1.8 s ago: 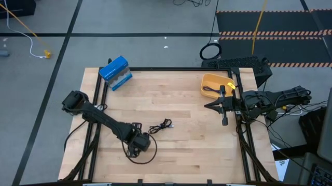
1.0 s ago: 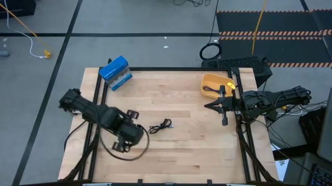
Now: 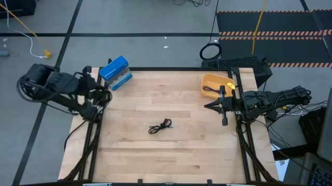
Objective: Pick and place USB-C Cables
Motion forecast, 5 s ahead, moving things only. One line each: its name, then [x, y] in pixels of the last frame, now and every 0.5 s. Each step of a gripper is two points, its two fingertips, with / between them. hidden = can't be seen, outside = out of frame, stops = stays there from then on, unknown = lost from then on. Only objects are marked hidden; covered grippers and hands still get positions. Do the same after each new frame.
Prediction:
small coiled black cable: [104, 97] [122, 101] [129, 104] [134, 107] [149, 108] [167, 108] [173, 110] [175, 110] stops
robot's left gripper: [108, 90]/[108, 92] [127, 91]/[127, 94] [132, 97]/[132, 99] [135, 98]/[136, 101] [152, 98]/[153, 100] [170, 100]/[170, 103] [178, 102]/[178, 104] stops
robot's right gripper: [205, 106]/[205, 106] [203, 107]/[203, 107] [202, 107]/[202, 107] [201, 106]/[201, 106] [194, 107]/[194, 107] [186, 109]/[186, 109] [181, 115]/[181, 110] [177, 115]/[176, 109] [175, 116]/[174, 109] [175, 114]/[175, 110] [175, 113]/[175, 112]

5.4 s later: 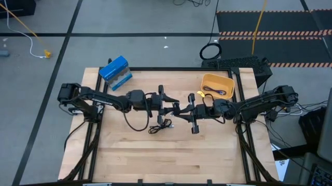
small coiled black cable: [176, 110] [176, 108] [177, 108] [183, 102] [193, 89] [206, 85] [219, 84] [223, 83] hidden hidden hidden
robot's left gripper: [179, 102]/[179, 108] [167, 101]/[167, 108] [151, 101]/[150, 107] [137, 100]/[137, 106] [133, 101]/[133, 101] [133, 100]/[133, 101] [137, 102]/[137, 103] stops
robot's right gripper: [175, 112]/[175, 112] [175, 112]/[175, 112] [176, 113]/[176, 112] [180, 111]/[180, 111] [192, 95]/[192, 94] [204, 90]/[204, 90] [216, 89]/[216, 88] [221, 87]/[222, 87] [216, 94]/[216, 94] [219, 89]/[219, 88] [219, 78]/[219, 78]

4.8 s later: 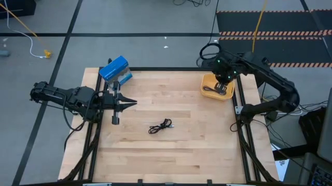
robot's right gripper: [219, 81]/[220, 81] [218, 82]/[219, 81] [215, 87]/[215, 86] [214, 89]/[215, 88] [213, 90]/[214, 90] [213, 91]/[214, 89] [213, 91]/[215, 88] [213, 90]/[216, 86] [218, 88]/[222, 84] [224, 84]/[228, 80] [223, 84]/[226, 80]

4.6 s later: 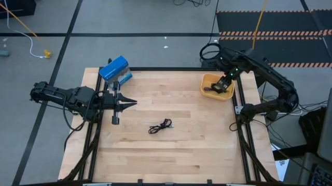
robot's right gripper: [225, 83]/[229, 78] [221, 87]/[224, 83] [217, 99]/[218, 97] [216, 115]/[216, 114] [211, 116]/[211, 116] [212, 117]/[212, 117] [216, 111]/[216, 111] [217, 110]/[217, 110] stops

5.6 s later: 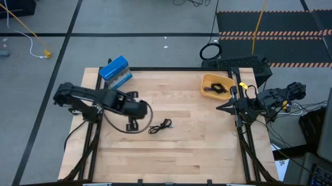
black cable bundle with silver plugs: [160, 126] [160, 126] [160, 126] [160, 126] [160, 126] [161, 127] [161, 128] [163, 126] [160, 119] [144, 111] [131, 103]
robot's left gripper: [140, 112]/[140, 113] [149, 118]/[149, 120] [153, 119]/[154, 126] [154, 121]/[155, 130] [155, 125]/[156, 129] [155, 125]/[156, 129] [156, 127]/[156, 128] [157, 127]/[157, 127] [155, 115]/[155, 115] [143, 108]/[143, 108] [125, 105]/[125, 105]

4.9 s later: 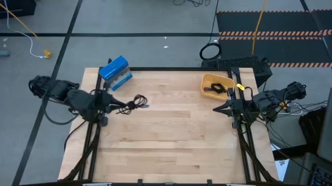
black cable bundle with silver plugs: [133, 104] [138, 106] [142, 104] [147, 103] [163, 105] [176, 107] [181, 106] [184, 106] stops
robot's left gripper: [127, 105]/[127, 106] [134, 110]/[134, 111] [137, 105]/[137, 105] [140, 102]/[140, 103] [156, 105]/[156, 105] [172, 106]/[172, 106] [176, 107]/[176, 108] [178, 107]/[178, 108] [178, 107]/[178, 107] [178, 104]/[178, 108] [172, 104]/[171, 108]
robot's right gripper: [213, 110]/[213, 110] [211, 109]/[211, 109] [208, 109]/[208, 109] [205, 105]/[205, 105] [195, 106]/[195, 103] [189, 111]/[190, 102] [185, 113]/[186, 103] [180, 113]/[180, 103] [180, 111]/[180, 105] [180, 108]/[180, 107] [180, 108]/[180, 107]

